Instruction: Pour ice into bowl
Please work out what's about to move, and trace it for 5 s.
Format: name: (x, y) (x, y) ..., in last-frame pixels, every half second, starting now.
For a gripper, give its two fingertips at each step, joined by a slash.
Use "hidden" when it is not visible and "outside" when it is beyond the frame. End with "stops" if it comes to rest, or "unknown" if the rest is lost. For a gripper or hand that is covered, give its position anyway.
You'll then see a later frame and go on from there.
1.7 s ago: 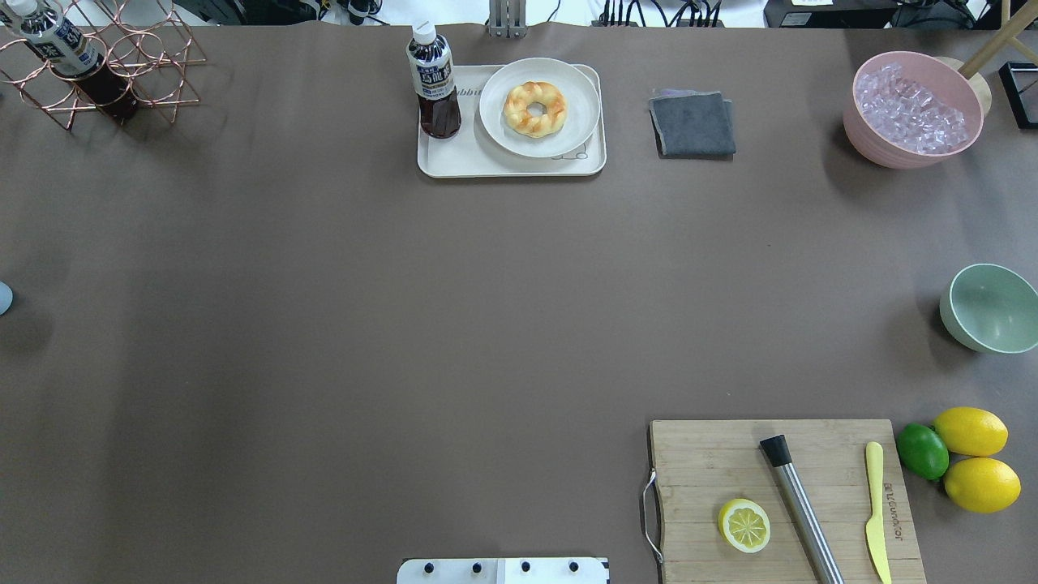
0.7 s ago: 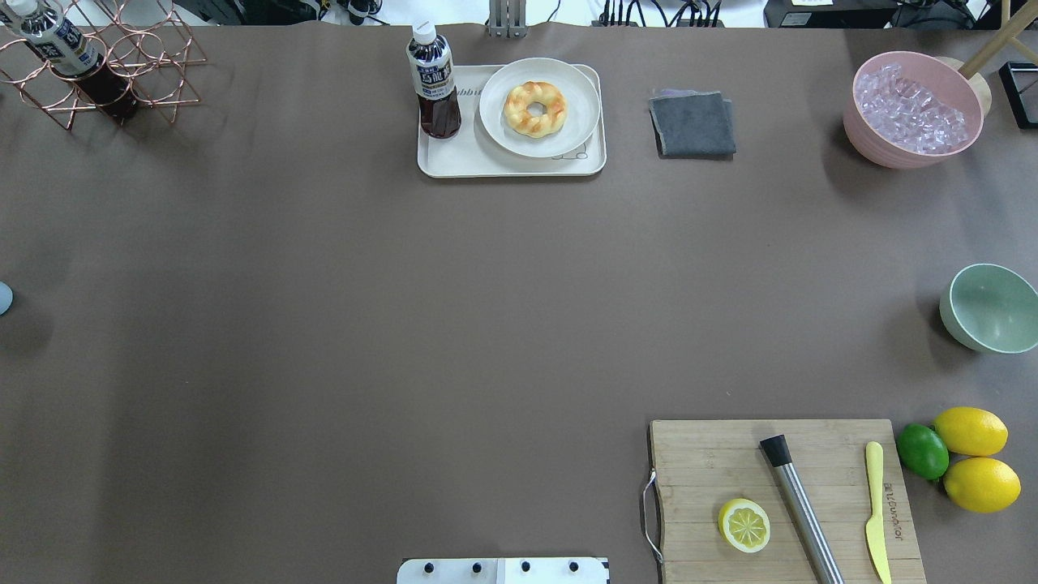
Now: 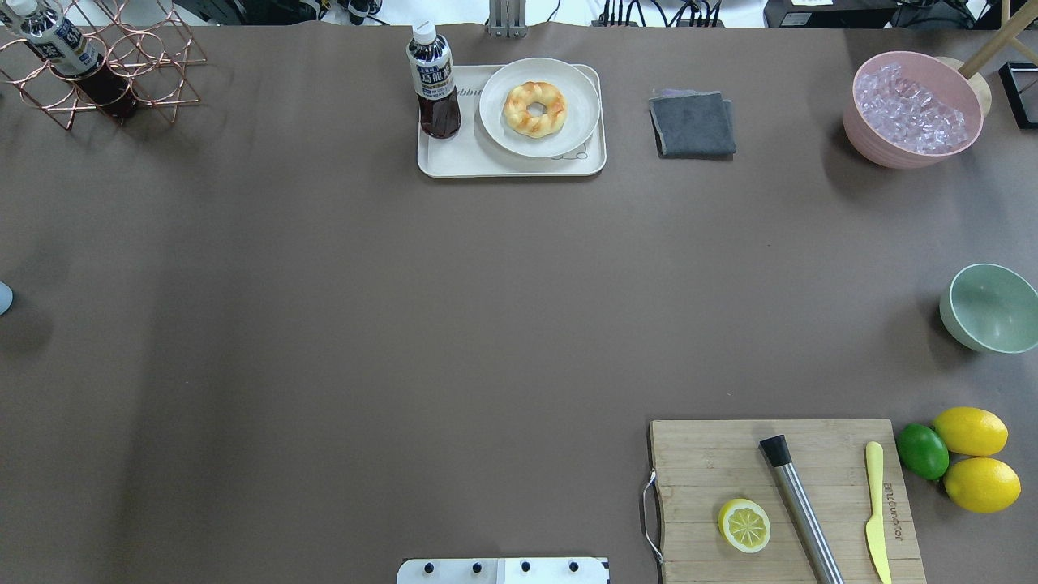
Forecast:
green bowl: (991, 308) (991, 308) (991, 308) (991, 308) (988, 305) (978, 294) (959, 277) (899, 231) (802, 186) (656, 169) (553, 214)
robot's right gripper: outside (1014, 279)/outside (1005, 284)/outside (1006, 290)/outside (1012, 292)/(1027, 290) (1012, 293)/(1015, 292) (994, 272)/(996, 272) (949, 231)/(952, 231) (850, 176)/(853, 176) (706, 162)/(709, 161) (580, 193)/(583, 193)

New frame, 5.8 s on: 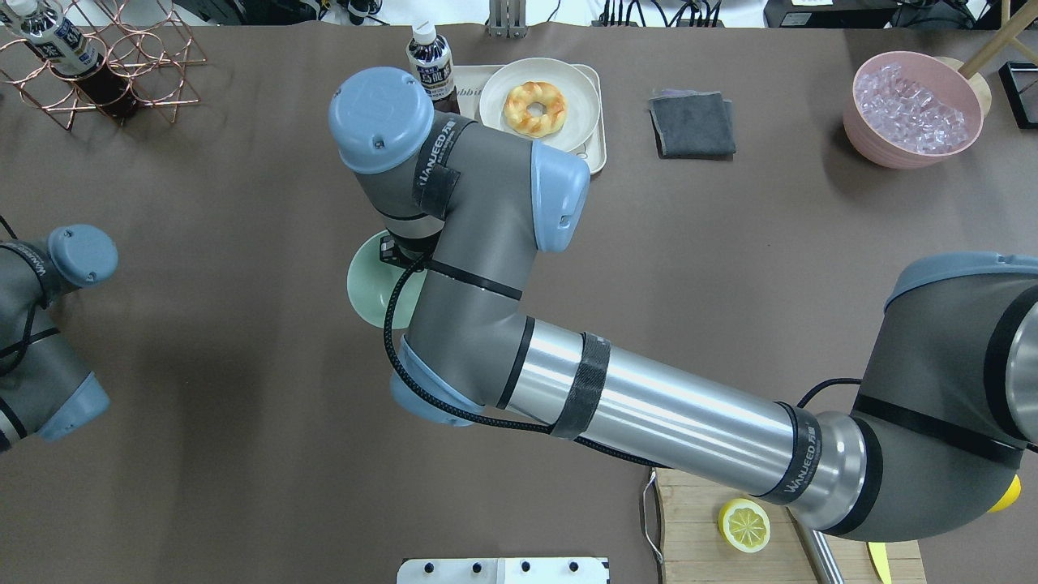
green bowl: (397, 281) (387, 311) stops
robot's left gripper: outside outside outside/(11, 211) (38, 219)/(67, 180) (98, 221)/(127, 181) (215, 243)/(243, 199) (306, 268)/(335, 222) (349, 264)/(376, 218) (378, 260)/(400, 214) (412, 267)/(429, 220) (430, 281)/(441, 234)
robot's right gripper: (448, 272)/(451, 272) (430, 300)/(433, 300) (437, 308)/(443, 308) (426, 272)/(461, 270) (500, 171)/(546, 164) (685, 104)/(730, 94) (878, 86)/(922, 79) (1009, 108)/outside outside outside outside

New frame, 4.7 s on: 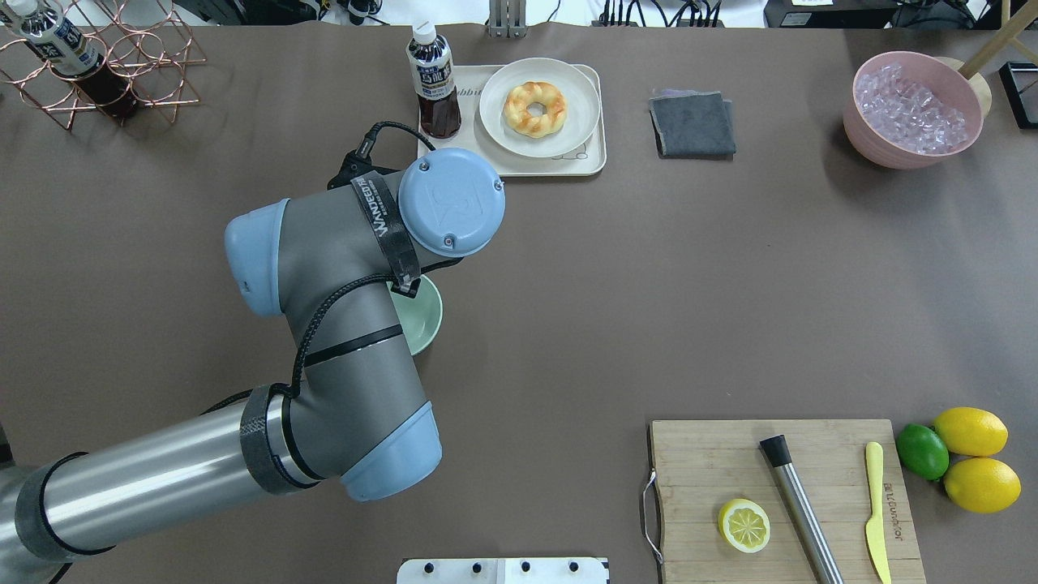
robot's left gripper: (421, 276)/(436, 229) (434, 280)/(444, 233) (439, 278)/(443, 230) (433, 268)/(430, 220) (431, 264)/(420, 218) (442, 269)/(427, 224) (441, 268)/(421, 225) (434, 266)/(410, 226) (442, 263)/(415, 225) stops

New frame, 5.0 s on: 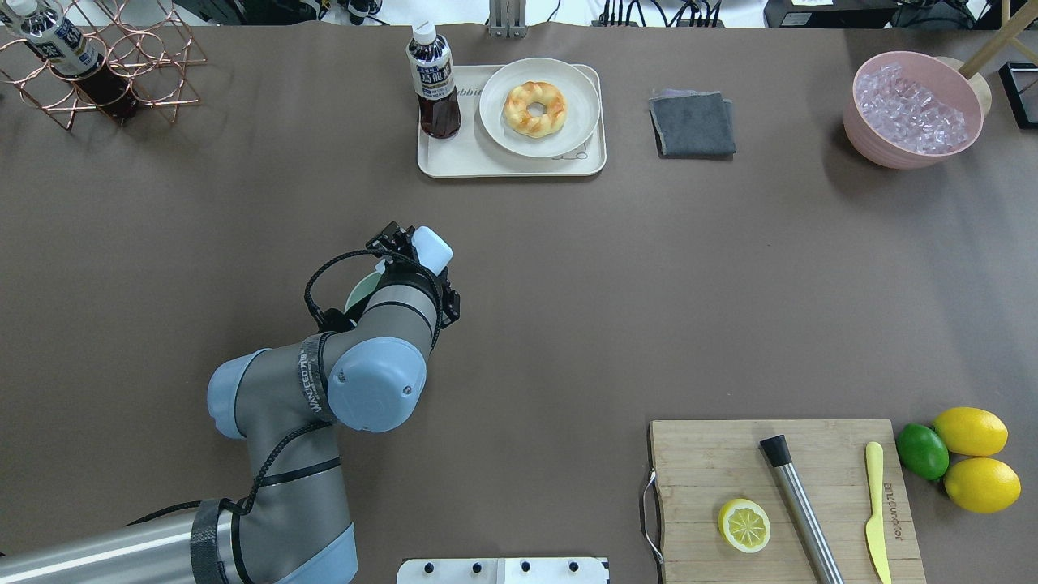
light blue cup: (425, 253) (424, 250) (424, 246) (423, 249) (383, 255) (355, 245) hidden hidden hidden hidden hidden
robot's left gripper: (444, 264)/(413, 229) (444, 258)/(410, 225) (444, 253)/(410, 220) (428, 284)/(407, 244) (376, 274)/(361, 229) (298, 266)/(290, 219) (197, 277)/(199, 231) (84, 296)/(100, 254) outside/(13, 277) outside outside
robot's right gripper: outside outside outside outside outside outside outside (921, 135)/(993, 140) (790, 154)/(860, 159) (630, 195)/(697, 202) (494, 260)/(561, 262)

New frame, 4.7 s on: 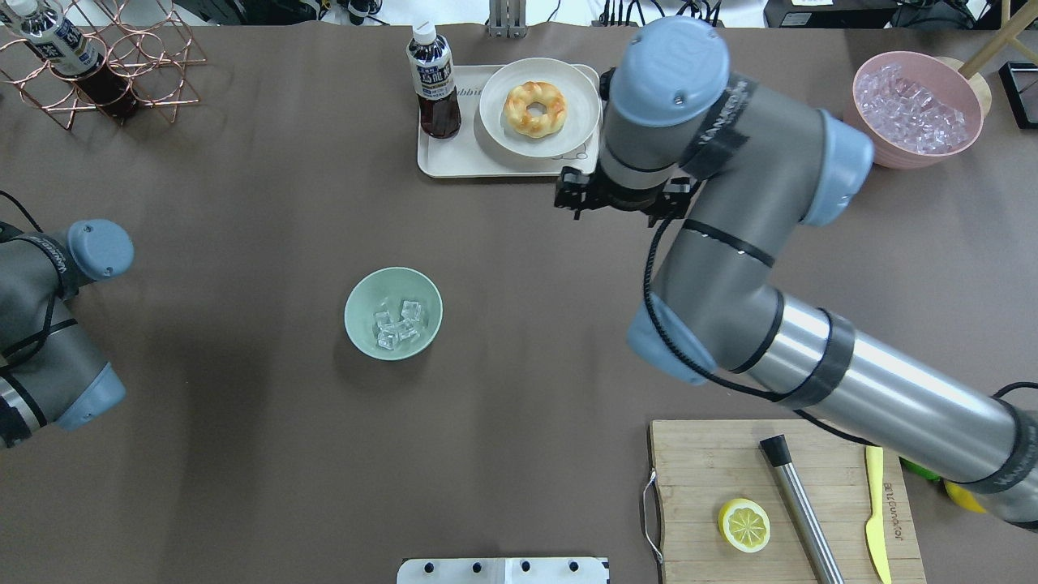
green bowl: (392, 315) (392, 315) (392, 315) (392, 315) (392, 315) (393, 310) (399, 284) (403, 264) (481, 210) (660, 148) (868, 154)
clear ice cubes: (397, 324) (397, 324) (397, 324) (397, 324) (397, 324) (398, 320) (404, 294) (409, 274) (483, 224) (649, 166) (846, 170)
robot's right gripper: (578, 214)/(646, 221) (460, 284)/(527, 284) (406, 310)/(470, 307) (403, 309)/(464, 305) (415, 303)/(464, 299) (432, 307)/(438, 307) (438, 286)/(441, 286) (475, 214)/(478, 213) (584, 148)/(588, 147) (766, 131)/(770, 130) (932, 138)/(936, 137)

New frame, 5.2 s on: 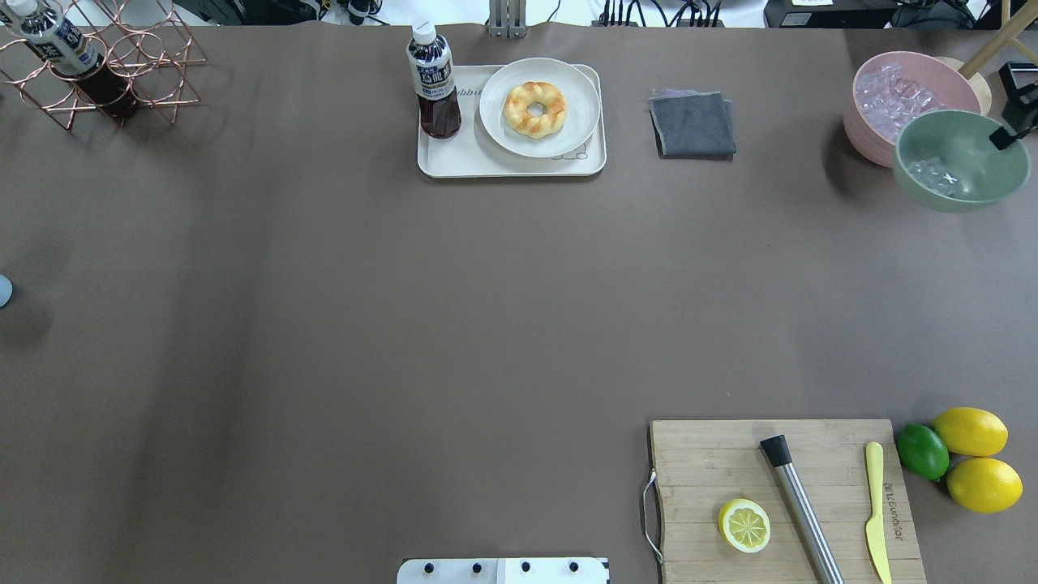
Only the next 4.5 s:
green bowl: (960, 161) (1005, 166) (1024, 170) (1005, 174) (995, 189) (992, 215) (990, 228) (988, 234) stops
clear ice cubes: (934, 175) (984, 179) (1006, 183) (985, 187) (974, 202) (972, 228) (970, 240) (969, 244) stops
robot's right gripper: (988, 145)/(991, 144) outside outside (1025, 166)/(1028, 166) (1017, 187)/(1020, 186) (1018, 215)/(1021, 215) (1016, 228)/(1019, 227) (1005, 217)/(1030, 210) outside outside

